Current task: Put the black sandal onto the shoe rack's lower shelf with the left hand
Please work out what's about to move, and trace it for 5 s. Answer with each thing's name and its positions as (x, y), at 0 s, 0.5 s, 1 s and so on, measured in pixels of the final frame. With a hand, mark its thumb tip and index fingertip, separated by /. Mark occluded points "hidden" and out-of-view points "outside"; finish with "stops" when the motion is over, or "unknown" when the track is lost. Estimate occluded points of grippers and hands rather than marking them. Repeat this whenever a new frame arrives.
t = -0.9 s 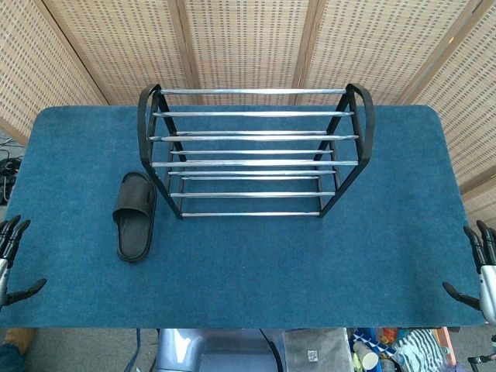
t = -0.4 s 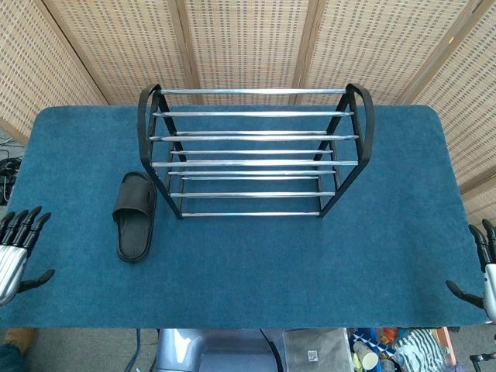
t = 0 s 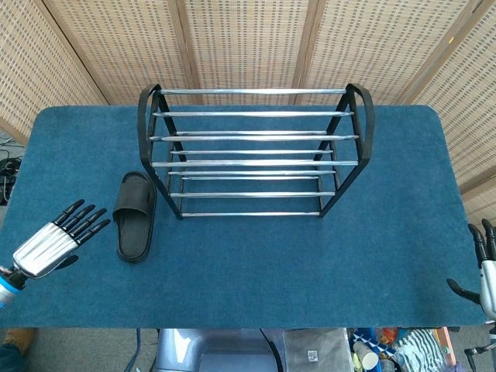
black sandal: (135, 216) (135, 216) (135, 216) (135, 216) (134, 217) (134, 222) (137, 232) (147, 265) (179, 261) (211, 237) (217, 213)
left robot hand: (77, 257)/(110, 221) (111, 249)/(144, 232) (125, 240)/(157, 233) (131, 241)/(162, 235) (136, 244)/(158, 242) (136, 251)/(155, 252) (133, 263)/(152, 267) (135, 304)/(150, 312) (164, 305)/(179, 313) (200, 277)/(214, 285) (211, 252)/(226, 258)
right robot hand: (448, 280)/(469, 225) (457, 277)/(482, 223) (465, 274)/(494, 221) (470, 274)/(494, 222) (469, 274)/(494, 222) (465, 274)/(492, 222) (459, 275)/(485, 222) (456, 277)/(482, 223) (456, 280)/(484, 225) (463, 278)/(492, 225) (465, 279)/(494, 225)

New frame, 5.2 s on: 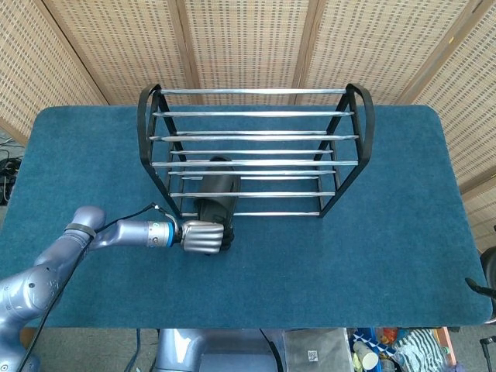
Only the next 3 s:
black sandal: (217, 204) (213, 195) (215, 191) stops
left robot hand: (212, 243)/(228, 247) (213, 233)/(229, 236) (214, 229)/(232, 232) (212, 238)/(235, 241) (182, 255)/(212, 255) (120, 264)/(135, 240) (62, 267)/(53, 215)
right robot hand: (466, 279)/(494, 226) (467, 279)/(494, 226) (467, 279)/(494, 226) (467, 279)/(494, 226) (463, 281)/(492, 227) (457, 283)/(483, 228) (451, 284)/(475, 229)

